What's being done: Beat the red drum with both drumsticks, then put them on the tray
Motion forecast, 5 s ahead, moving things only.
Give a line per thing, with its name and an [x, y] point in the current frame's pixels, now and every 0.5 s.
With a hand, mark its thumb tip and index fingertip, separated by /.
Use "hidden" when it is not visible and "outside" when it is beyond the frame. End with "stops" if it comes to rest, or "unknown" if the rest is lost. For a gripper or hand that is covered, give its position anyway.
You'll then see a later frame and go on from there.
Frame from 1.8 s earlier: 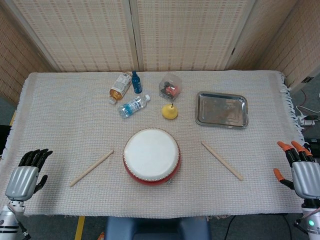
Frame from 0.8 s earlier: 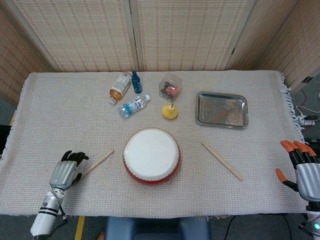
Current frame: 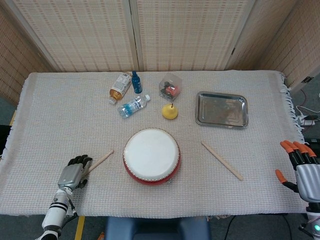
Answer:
wooden drumstick: [91, 169] [92, 169] [95, 177] [98, 188] [98, 188] [98, 188] [98, 188] [99, 186] [96, 180] [86, 170] [77, 166]
left hand: [86, 181]/[91, 160] [85, 182]/[91, 166] [84, 185]/[91, 173] [86, 186]/[94, 177] [95, 189]/[105, 179] [103, 193]/[111, 186] [104, 193]/[110, 189] [105, 192]/[110, 189] [102, 185]/[105, 182] [90, 173]/[92, 168] [80, 165]/[83, 161]

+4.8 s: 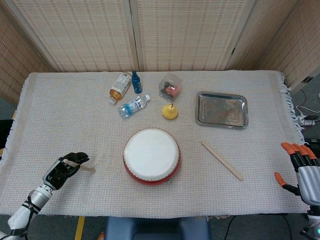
wooden drumstick: [79, 166] [75, 166] [86, 163] [92, 160] [93, 159] [93, 160] [95, 162] [95, 164] [96, 165] [96, 161] [91, 160]
left hand: [79, 166]/[82, 161] [81, 164]/[84, 160] [95, 160]/[96, 157] [95, 157]/[98, 158] [95, 157]/[98, 162] [98, 161]/[98, 167] [103, 166]/[100, 168] [107, 171]/[101, 172] [108, 173]/[101, 173] [105, 170]/[101, 170] [102, 167]/[98, 169]
right hand: [276, 173]/[282, 143] [278, 173]/[284, 143] [280, 173]/[287, 143] [280, 172]/[288, 142] stops

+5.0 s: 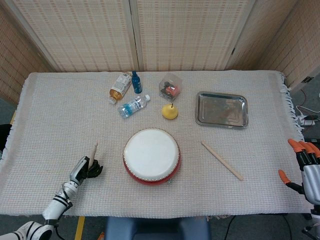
wooden drumstick: [91, 160] [74, 152] [73, 149] [75, 147] [78, 149] [78, 149] [78, 149] [78, 149] [77, 149] [73, 149] [74, 150]
wooden drumstick: [222, 160] [222, 160] [222, 160] [222, 160] [225, 157] [225, 157] [225, 157] [225, 157] [222, 154] [219, 150] [221, 149]
left hand: [102, 167]/[98, 169] [85, 155]/[78, 157] [68, 152]/[64, 155] [68, 151]/[65, 154] [70, 152]/[67, 155] [72, 152]/[68, 155] [73, 152]/[69, 155] [73, 153]/[69, 156] [72, 153]/[68, 156] [69, 154]/[65, 156] [69, 154]/[65, 157]
right hand: [280, 170]/[289, 140] [265, 175]/[269, 145] [240, 175]/[238, 146] [234, 172]/[231, 146] [239, 169]/[235, 143] [223, 155]/[221, 143] [214, 155]/[211, 147] [212, 155]/[211, 149] [210, 155]/[209, 150] [212, 150]/[211, 145] [224, 144]/[223, 139]

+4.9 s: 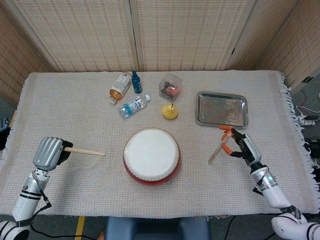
wooden drumstick: [219, 149] [228, 149] [227, 147] [226, 148] [225, 149] [223, 149] [226, 152] [223, 151] [217, 153] [213, 152] [212, 150]
right hand: [222, 145]/[222, 139] [231, 143]/[223, 137] [230, 142]/[219, 139] [228, 145]/[217, 143] [223, 151]/[214, 149] [215, 157]/[209, 156] [210, 160]/[209, 161] [206, 162]/[209, 160] [203, 161]/[210, 161] [201, 158]/[210, 162] [202, 153]/[212, 157]

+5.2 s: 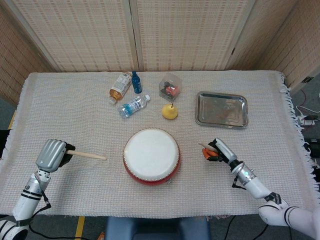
wooden drumstick: [75, 153] [90, 151] [106, 150] [118, 150] [121, 151] [111, 143] [119, 148] stops
wooden drumstick: [213, 149] [210, 136] [196, 127] [186, 133] [183, 125] [186, 133] [187, 130] [189, 133] [190, 130] stops
left hand: [70, 157]/[66, 160] [82, 153]/[78, 155] [98, 151]/[94, 153] [109, 149]/[105, 152] [111, 151]/[108, 153] [104, 145]/[100, 148] [110, 149]/[106, 151] stops
right hand: [203, 150]/[214, 154] [205, 140]/[213, 142] [192, 133]/[198, 133] [183, 138]/[190, 140] [181, 131]/[187, 133] [183, 139]/[190, 140] [183, 135]/[190, 137] [186, 138]/[192, 140] [186, 135]/[193, 137] stops

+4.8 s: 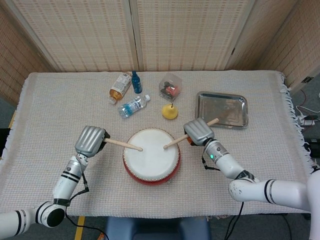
wooden drumstick: [112, 142] [121, 150] [115, 144] [116, 146] [106, 144] [99, 145] [98, 145] [98, 143] [107, 143] [126, 143] [133, 138]
wooden drumstick: [191, 134] [190, 129] [191, 132] [196, 131] [210, 118] [223, 112] [227, 116] [223, 118] stops
left hand: [105, 144]/[101, 146] [112, 150]/[109, 152] [107, 146]/[103, 148] [108, 147]/[104, 150] [99, 147]/[95, 149] [93, 148]/[89, 151] [92, 148]/[88, 150] [93, 145]/[89, 148] [99, 145]/[95, 148] [116, 143]/[112, 146] [124, 139]/[120, 141]
right hand: [187, 139]/[194, 140] [186, 134]/[193, 135] [187, 137]/[194, 138] [191, 136]/[198, 137] [204, 123]/[210, 123] [217, 116]/[222, 115] [221, 121]/[223, 112] [218, 125]/[221, 97] [201, 131]/[197, 104] [179, 137]/[173, 112] [155, 148]/[152, 129]

